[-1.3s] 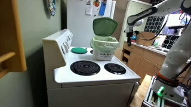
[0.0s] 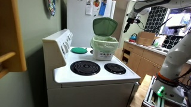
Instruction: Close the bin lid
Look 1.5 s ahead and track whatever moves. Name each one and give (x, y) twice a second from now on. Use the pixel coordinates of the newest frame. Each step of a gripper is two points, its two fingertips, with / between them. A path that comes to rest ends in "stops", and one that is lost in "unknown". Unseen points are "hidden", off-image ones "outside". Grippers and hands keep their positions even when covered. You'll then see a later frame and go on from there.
gripper: (125, 32)/(124, 33) (129, 29)/(128, 29) (124, 24)/(124, 22) (117, 21)/(118, 18)

